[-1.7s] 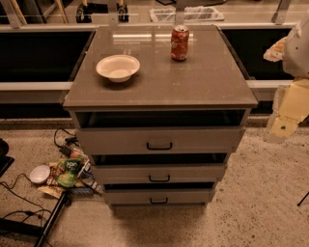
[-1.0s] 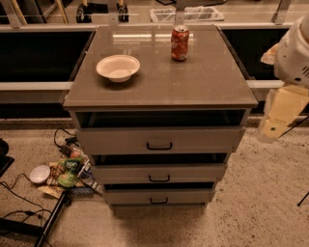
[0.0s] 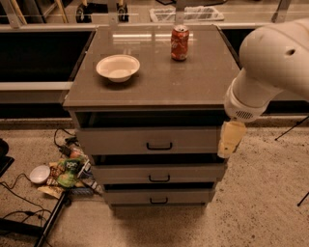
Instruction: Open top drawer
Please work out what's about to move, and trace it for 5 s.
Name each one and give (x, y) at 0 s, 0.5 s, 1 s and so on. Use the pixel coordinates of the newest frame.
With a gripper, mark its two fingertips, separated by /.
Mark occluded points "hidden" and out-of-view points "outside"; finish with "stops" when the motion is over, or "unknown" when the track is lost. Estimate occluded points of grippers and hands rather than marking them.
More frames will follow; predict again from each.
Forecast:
robot gripper with yellow fingers: (224, 156)/(229, 98) (214, 168)/(219, 115) (204, 175)/(208, 127) (202, 172)/(204, 127) (200, 167)/(202, 125) (198, 160)/(200, 129) (197, 153)/(199, 138) (198, 149)/(199, 142) stops

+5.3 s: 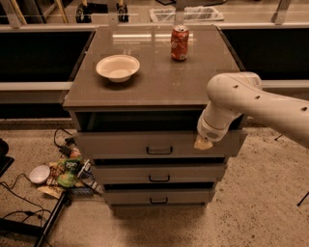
grey top drawer: (160, 136) (160, 137) (160, 137) (160, 137) (160, 137) (160, 138) (161, 144) (161, 145) (161, 147) (161, 148) (161, 151)
robot gripper with yellow fingers: (198, 148)/(199, 142) (199, 148)/(200, 142) (198, 152)/(200, 139) (198, 158)/(201, 134) (197, 164)/(201, 130) (199, 165)/(203, 133) (205, 158)/(206, 151) (204, 168)/(206, 144) (203, 179)/(206, 136) (204, 181)/(207, 144) (204, 186)/(206, 163)

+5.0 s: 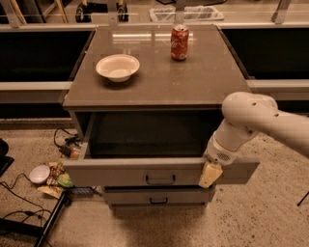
grey top drawer: (161, 151) (161, 153) (161, 155) (161, 158) (162, 160) (162, 162) (162, 166) (162, 169) (162, 173) stops
robot gripper with yellow fingers: (204, 186)/(206, 163) (205, 183)/(206, 170) (207, 183)/(207, 176) (208, 187)/(209, 179) (210, 190)/(210, 182) (211, 195)/(211, 185) (213, 200)/(213, 191) (215, 206)/(214, 196) (217, 212)/(215, 203) (217, 215)/(215, 204) (217, 216)/(215, 205)

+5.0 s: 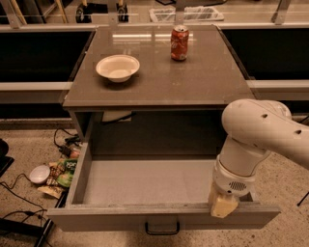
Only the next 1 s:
robot gripper with yellow fingers: (217, 216)/(215, 205) (219, 226)/(214, 197) (226, 244)/(213, 179)

